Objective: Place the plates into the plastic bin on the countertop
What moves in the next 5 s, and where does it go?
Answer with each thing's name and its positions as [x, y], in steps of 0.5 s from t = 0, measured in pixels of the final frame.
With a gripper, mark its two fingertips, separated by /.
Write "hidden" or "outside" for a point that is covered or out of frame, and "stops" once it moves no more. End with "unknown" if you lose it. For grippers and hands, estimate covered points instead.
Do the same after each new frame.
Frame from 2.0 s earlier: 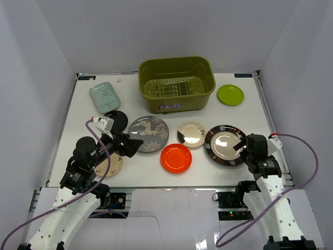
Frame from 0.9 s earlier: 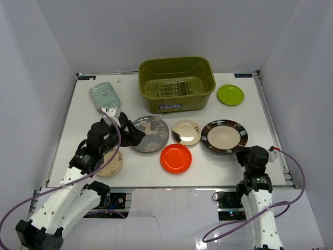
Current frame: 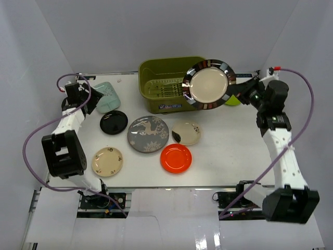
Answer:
large plate with dark striped rim: [209, 84] [180, 77] [179, 90] [178, 89] stops
pale teal rectangular plate: [105, 97] [105, 97] [105, 97] [106, 96] [141, 80] [175, 64] [178, 78] [179, 84] [178, 85] [175, 85] [175, 85]
robot's left gripper: [96, 105]/[103, 94] [94, 110]/[100, 102] [96, 101]/[97, 100] [93, 100]/[93, 100] [116, 60]/[116, 60] [164, 64]/[164, 64] [170, 78]/[170, 78] [166, 83]/[176, 79] [170, 59]/[183, 56] [149, 94]/[162, 92] [123, 120]/[138, 120]
robot's right gripper: [228, 86]/[228, 86] [196, 72]/[196, 72] [185, 82]/[194, 87] [187, 74]/[198, 78] [202, 112]/[202, 112] [198, 140]/[198, 140] [196, 143]/[197, 143] [195, 141]/[198, 141] [188, 140]/[198, 141] [172, 134]/[176, 135] [164, 135]/[170, 137]

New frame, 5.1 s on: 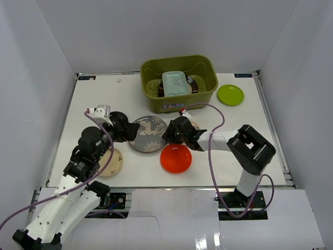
gray reindeer plate: [148, 134] [144, 134] [161, 99] [176, 68] [177, 80] [177, 84] stops
small black plate: [114, 123] [112, 123] [112, 123] [112, 123] [112, 123] [112, 123] [112, 123] [113, 122] [114, 111] [141, 82] [173, 70]
lime green plate: [231, 95] [231, 95] [231, 95] [231, 95] [231, 95] [231, 95] [231, 95] [231, 95] [231, 95] [234, 94] [226, 77]
robot's left gripper: [124, 123]/[139, 124] [124, 124]/[140, 126] [119, 123]/[135, 124] [124, 119]/[140, 118] [131, 121]/[147, 119] [125, 125]/[139, 118] [97, 135]/[105, 123] [101, 134]/[106, 125] [103, 126]/[103, 126] [126, 70]/[126, 70] [162, 77]/[162, 77]
robot's right gripper: [163, 136]/[168, 138] [161, 135]/[161, 135] [173, 125]/[173, 125] [194, 67]/[194, 67] [191, 81]/[191, 81] [189, 76]/[202, 81] [217, 78]/[217, 78] [244, 105]/[249, 113] [240, 102]/[242, 109] [239, 103]/[239, 103] [256, 86]/[256, 86]

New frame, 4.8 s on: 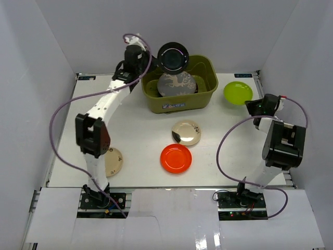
small black plate: [173, 58] [173, 84] [173, 85] [173, 85] hidden hidden hidden hidden hidden hidden hidden
lime green plate: [238, 93] [212, 58] [179, 73] [173, 83] [173, 85] stops
beige floral plate: [107, 161] [107, 161] [107, 161] [107, 161] [107, 161] [105, 163] [134, 102] [171, 74] [182, 77] stops
orange plate: [176, 158] [176, 158] [176, 158] [176, 158] [176, 158] [176, 158] [176, 158] [176, 158] [176, 158] [175, 148] [179, 99]
robot's left gripper: [158, 61]/[158, 61] [157, 81]/[166, 78] [134, 88]/[149, 84] [113, 138]/[129, 132] [106, 129]/[121, 121] [104, 130]/[119, 123] [121, 132]/[132, 128] [148, 147]/[158, 143] [161, 154]/[166, 153] [160, 148]/[160, 148] [168, 78]/[168, 78]
robot's right gripper: [247, 102]/[247, 102] [230, 64]/[230, 64] [189, 71]/[189, 71] [186, 80]/[193, 82] [136, 142]/[143, 139] [118, 160]/[121, 159] [141, 115]/[141, 115] [189, 65]/[189, 65] [195, 83]/[202, 86] [199, 125]/[207, 128] [197, 136]/[197, 136]

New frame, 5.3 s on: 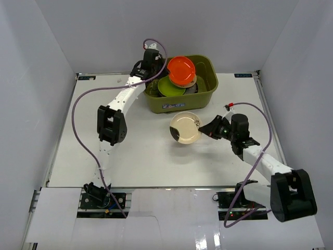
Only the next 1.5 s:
cream plate with dark patch: [186, 128] [186, 88] [182, 75] [182, 75]
robot's left gripper: [168, 72]/[168, 72] [151, 69]/[165, 63] [126, 111]/[140, 108] [127, 131]/[140, 131]
robot's right gripper: [199, 128]/[199, 128] [200, 75]/[200, 75] [186, 71]/[197, 77] [193, 124]/[205, 122]

